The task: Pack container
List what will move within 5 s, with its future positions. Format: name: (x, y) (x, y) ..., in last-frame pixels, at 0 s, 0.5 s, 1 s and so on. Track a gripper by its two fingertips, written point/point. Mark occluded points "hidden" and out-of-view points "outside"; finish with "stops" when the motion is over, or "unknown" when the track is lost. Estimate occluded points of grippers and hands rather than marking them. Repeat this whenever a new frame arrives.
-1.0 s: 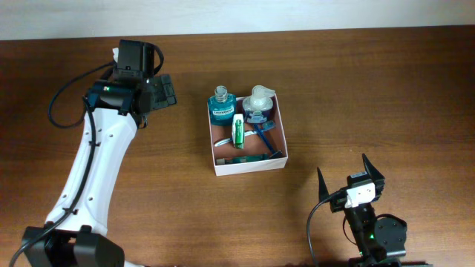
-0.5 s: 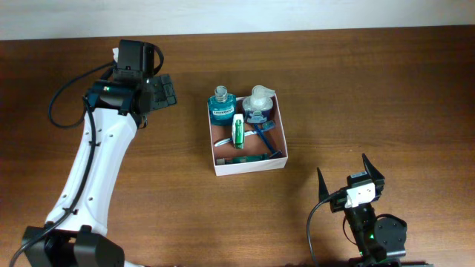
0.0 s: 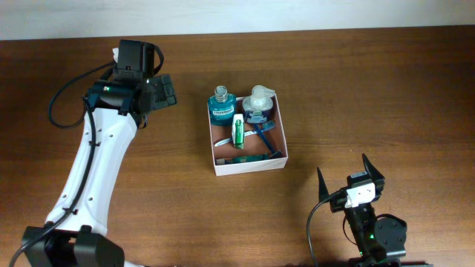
robot's left gripper: (125, 101)/(163, 91) (120, 100)/(161, 89) (52, 183)/(108, 167) (57, 244)/(108, 230) (87, 210)/(131, 198) (107, 172)/(145, 163) (116, 171)/(151, 162) (114, 174)/(151, 165) stops

